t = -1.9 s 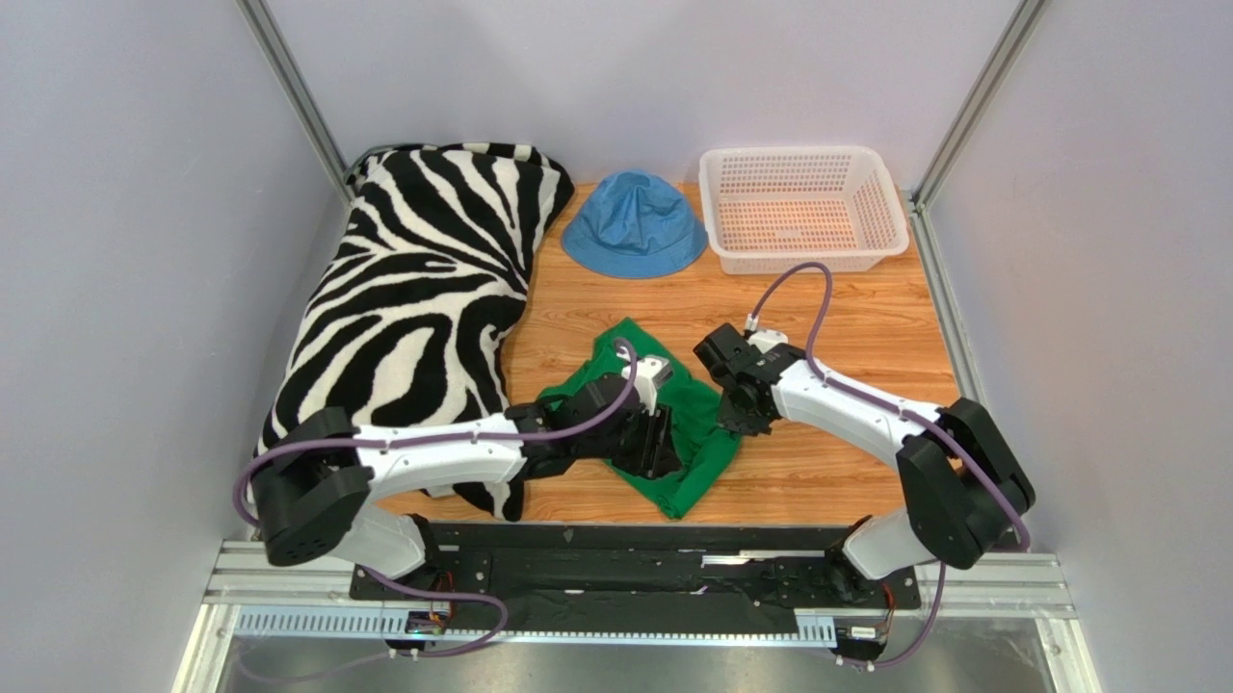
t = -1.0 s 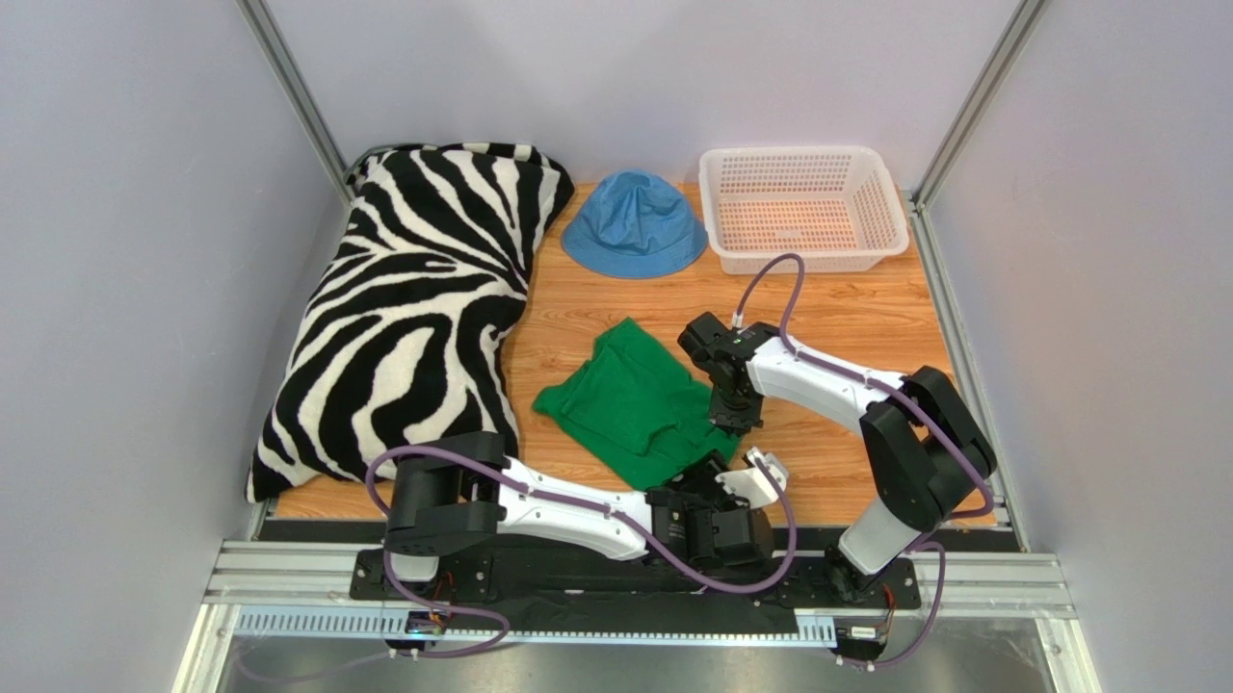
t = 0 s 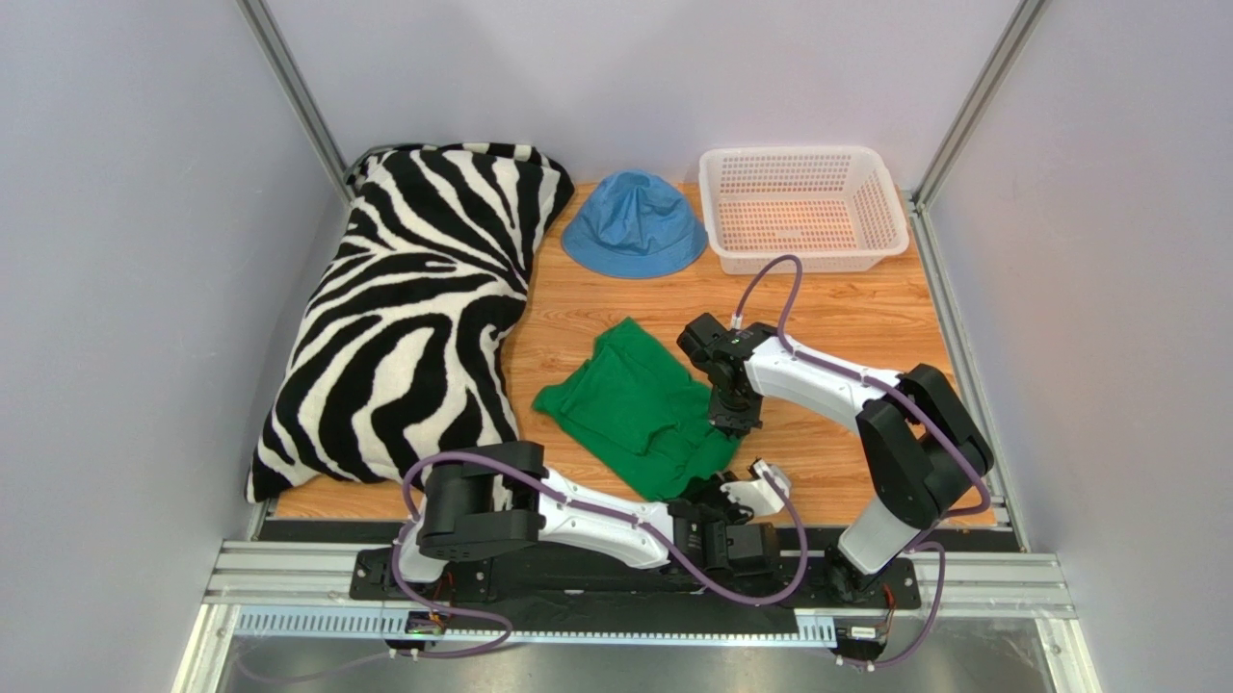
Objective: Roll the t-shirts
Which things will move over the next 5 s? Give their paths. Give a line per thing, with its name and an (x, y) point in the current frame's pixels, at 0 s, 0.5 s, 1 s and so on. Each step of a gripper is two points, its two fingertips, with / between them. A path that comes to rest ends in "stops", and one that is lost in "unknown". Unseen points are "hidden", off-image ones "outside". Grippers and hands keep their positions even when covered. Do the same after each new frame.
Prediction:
robot's left gripper: (699, 481)/(699, 481) (677, 477)/(677, 477) (677, 479)/(677, 479) (674, 477)/(674, 477) (673, 475)/(673, 475) (673, 476)/(673, 476) (661, 473)/(670, 471) (650, 471)/(665, 477) (689, 463)/(706, 480) (693, 459)/(706, 477) (678, 463)/(689, 479)
robot's right gripper: (734, 433)/(734, 433) (702, 408)/(748, 419) (717, 414)/(754, 430) (713, 425)/(743, 441) (705, 423)/(732, 438) (703, 423)/(724, 434) (712, 425)/(712, 425) stops

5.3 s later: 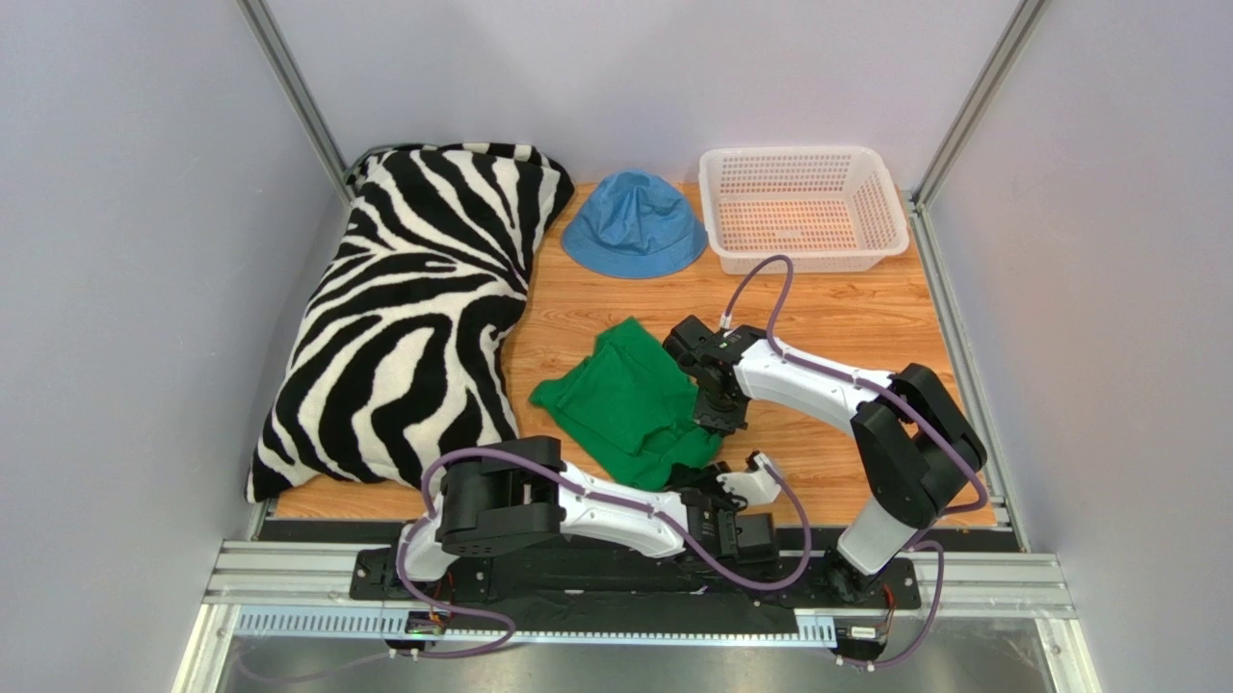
robot's right gripper: (719, 431)/(720, 431) (705, 403)/(748, 417) (715, 422)/(751, 438) (700, 423)/(729, 435) (704, 417)/(711, 420) (712, 421)/(714, 422) (710, 423)/(712, 424) (710, 424)/(712, 424) (710, 424)/(712, 424) (698, 416)/(737, 427) (715, 409)/(748, 424)

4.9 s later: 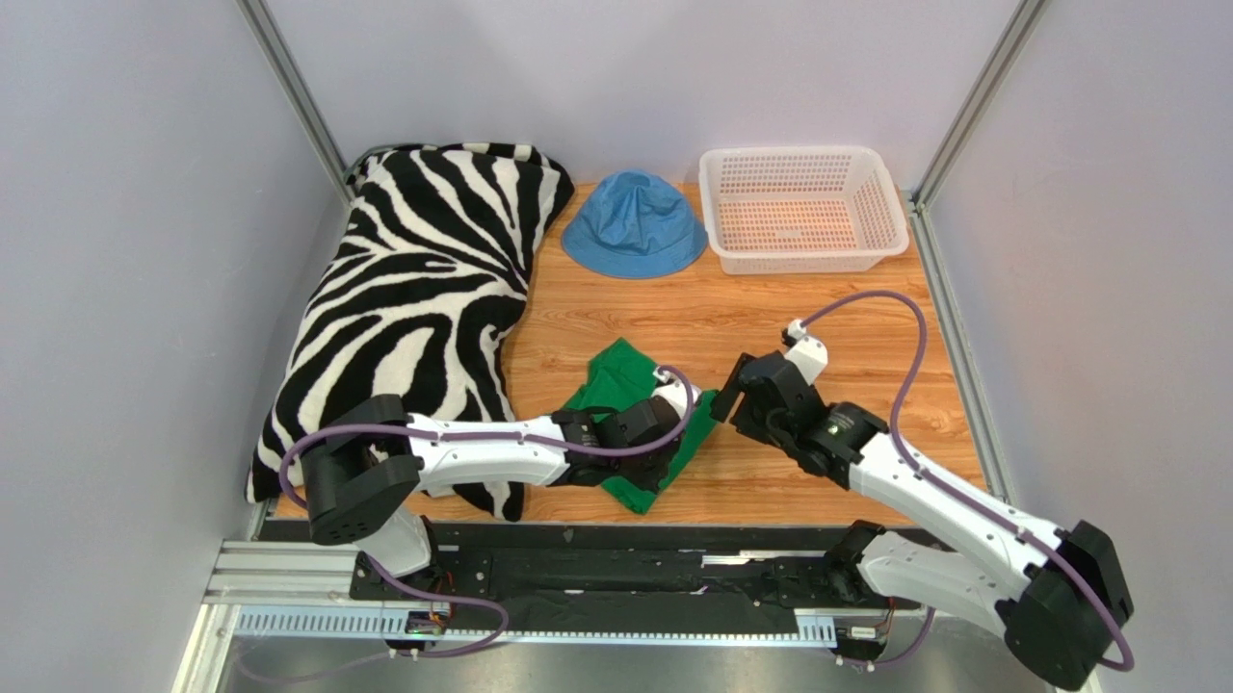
robot's left gripper: (664, 472)/(664, 472) (665, 475)/(665, 475) (663, 473)/(663, 473) (656, 469)/(659, 469) (643, 457)/(662, 466) (663, 460)/(702, 497) (662, 467)/(688, 497) (668, 477)/(686, 498) (663, 485)/(663, 485) stops
robot's right gripper: (715, 403)/(751, 418) (698, 411)/(731, 425) (685, 412)/(716, 424) (689, 408)/(689, 409) (711, 415)/(711, 415) (722, 423)/(723, 423) (722, 424)/(723, 424) (722, 424)/(723, 424) (711, 420)/(731, 426) (702, 400)/(747, 418) (693, 423)/(731, 437)

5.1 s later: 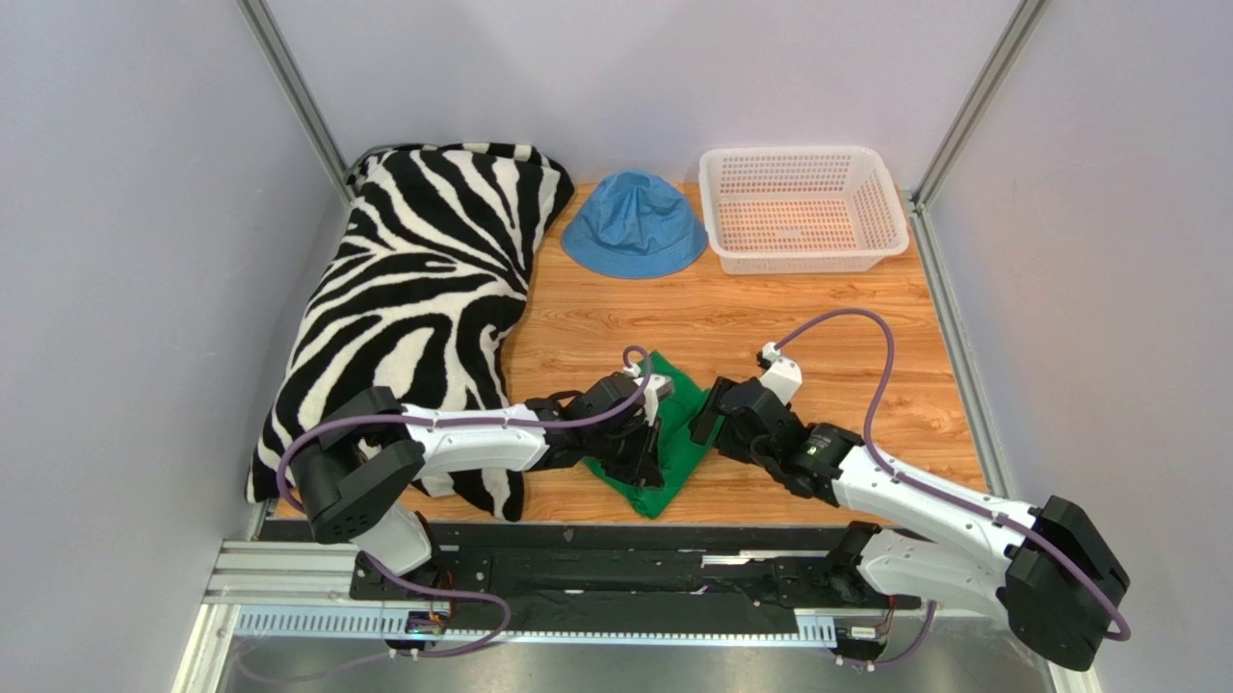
robot's left gripper: (661, 485)/(661, 485) (660, 487)/(660, 487) (661, 487)/(663, 487) (637, 467)/(661, 481) (653, 466)/(686, 495) (672, 472)/(698, 503) (665, 475)/(687, 505) (669, 482)/(669, 482) (662, 484)/(662, 484) stops
robot's right gripper: (693, 424)/(731, 437) (689, 425)/(725, 437) (701, 423)/(703, 423) (706, 429)/(709, 429) (705, 431)/(708, 432) (704, 432)/(707, 433) (704, 432)/(707, 433) (704, 432)/(707, 433) (690, 418)/(736, 434) (710, 421)/(749, 440) (694, 421)/(731, 440)

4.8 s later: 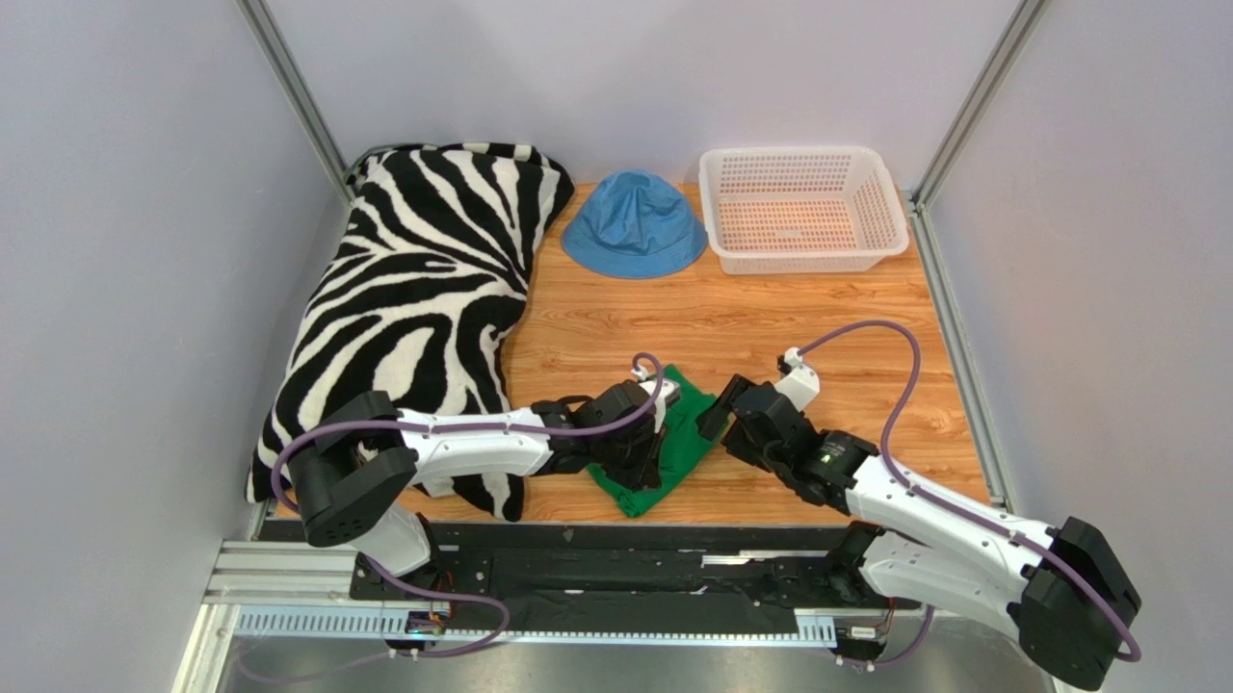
robot's left gripper: (657, 483)/(657, 483) (656, 481)/(656, 481) (655, 479)/(655, 479) (634, 464)/(651, 472) (652, 459)/(678, 482) stops
robot's right gripper: (700, 420)/(737, 439) (688, 421)/(725, 439) (693, 416)/(693, 416) (699, 417)/(700, 417) (698, 417)/(699, 418) (698, 418)/(699, 418) (698, 419)/(699, 419) (692, 414)/(734, 429) (711, 415)/(745, 433) (697, 412)/(728, 428) (684, 410)/(717, 426)

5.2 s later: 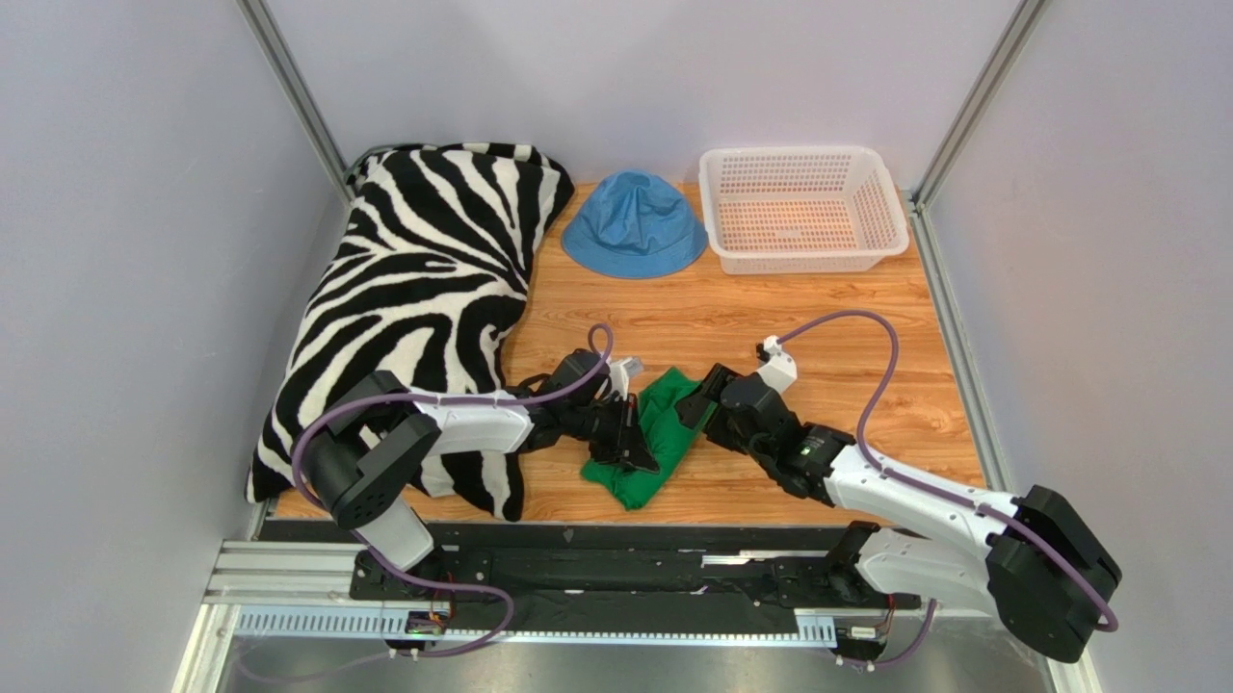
robot's left gripper: (654, 468)/(654, 468) (653, 468)/(653, 468) (629, 460)/(642, 461) (627, 463)/(648, 477) (657, 456)/(677, 477) (654, 463)/(662, 474) (648, 469)/(648, 469) (653, 464)/(653, 464) (655, 457)/(655, 457) (643, 453)/(643, 453) (638, 451)/(638, 451)
robot's right gripper: (679, 405)/(712, 420) (673, 410)/(703, 422) (689, 417)/(691, 417) (692, 418)/(694, 418) (692, 418)/(694, 418) (692, 418)/(693, 418) (681, 412)/(726, 424) (704, 393)/(747, 413) (686, 405)/(722, 422) (663, 412)/(696, 426) (647, 408)/(682, 421)

